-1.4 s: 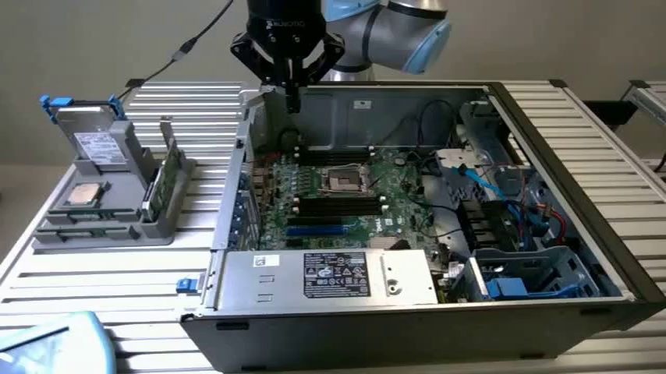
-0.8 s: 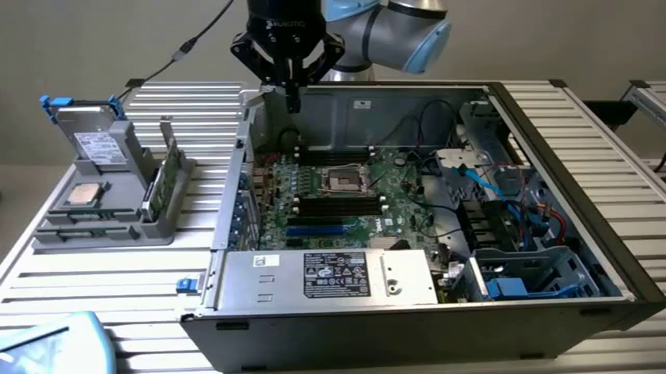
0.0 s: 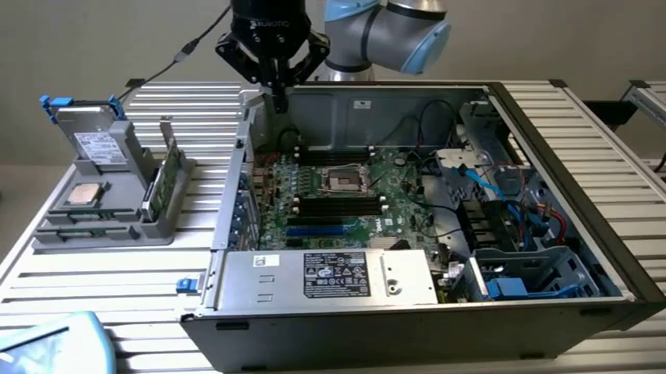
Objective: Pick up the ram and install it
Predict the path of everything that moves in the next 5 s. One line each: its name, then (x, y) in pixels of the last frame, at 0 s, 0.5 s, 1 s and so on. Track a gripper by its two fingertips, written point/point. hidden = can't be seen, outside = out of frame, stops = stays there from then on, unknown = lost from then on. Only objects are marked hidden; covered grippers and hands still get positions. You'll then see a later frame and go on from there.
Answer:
gripper: (281, 108)/(281, 108) (264, 108)/(264, 108) (246, 109)/(246, 109) (229, 109)/(229, 109) (211, 110)/(211, 110) (194, 112)/(193, 112) (175, 115)/(175, 115) (157, 118)/(157, 118) (139, 122)/(139, 122) (122, 125)/(122, 125) (107, 128)/(107, 128)

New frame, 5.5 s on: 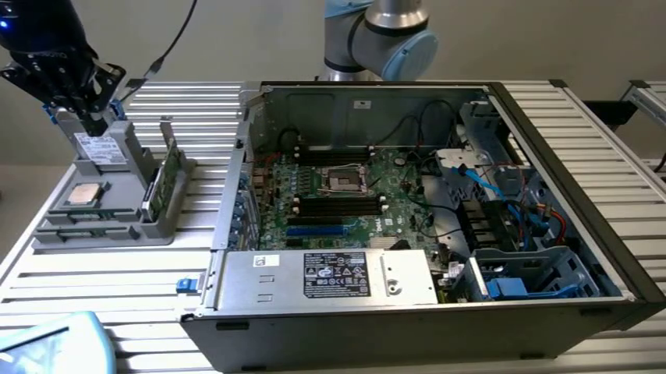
gripper: (98, 131)/(98, 131) (93, 135)/(93, 135) (89, 138)/(89, 138) (85, 140)/(85, 140) (82, 143)/(82, 143) (78, 145)/(78, 145) (75, 148)/(75, 148) (72, 152)/(72, 152) stops

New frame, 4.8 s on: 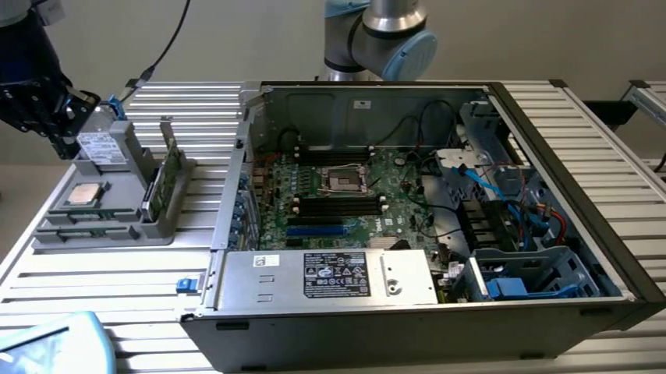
gripper: (70, 153)/(70, 153) (70, 153)/(70, 153) (71, 155)/(71, 155) (72, 157)/(72, 157) (73, 160)/(73, 160) (74, 162)/(74, 162) (75, 165)/(75, 165) (76, 168)/(76, 168) (78, 171)/(78, 171) (80, 175)/(80, 175) (82, 178)/(82, 178)

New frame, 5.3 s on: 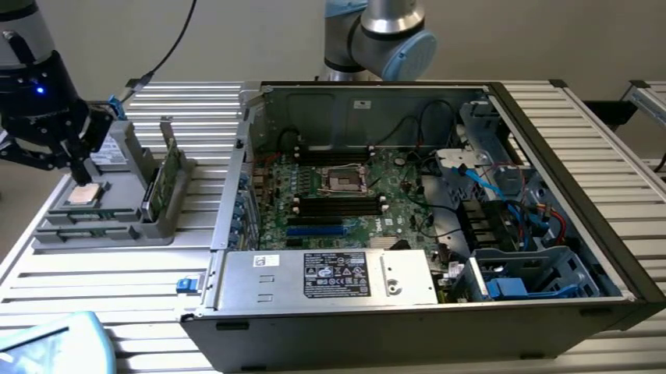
gripper: (83, 180)/(83, 180) (85, 183)/(85, 183) (87, 186)/(87, 186) (88, 188)/(88, 188) (91, 190)/(91, 190) (92, 191)/(92, 191) (93, 193)/(93, 193) (92, 194)/(92, 194) (92, 195)/(92, 195) (89, 195)/(89, 195) (84, 195)/(83, 195)

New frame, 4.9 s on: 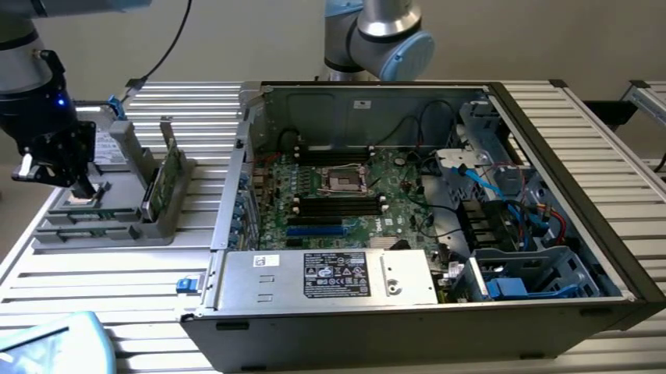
gripper: (85, 195)/(85, 195) (78, 195)/(78, 195) (71, 195)/(71, 196) (65, 198)/(65, 198) (64, 198)/(63, 199) (67, 193)/(60, 203) (68, 193)/(58, 206) (69, 197)/(59, 211) (71, 203)/(61, 216) (73, 207)/(65, 221) (76, 211)/(68, 225)

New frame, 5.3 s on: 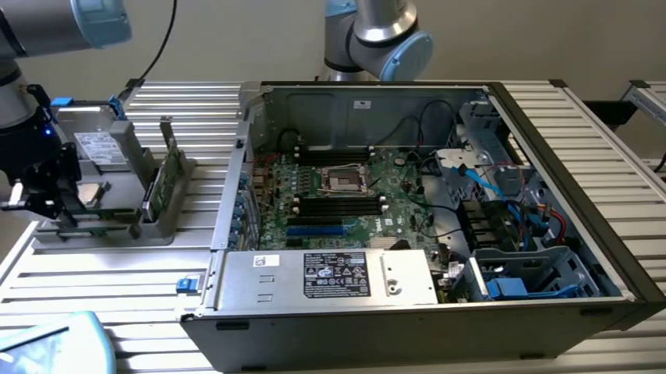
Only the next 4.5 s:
gripper: (77, 213)/(69, 226) (80, 215)/(73, 228) (84, 217)/(77, 231) (86, 220)/(80, 233) (89, 222)/(84, 235) (92, 224)/(87, 237) stops

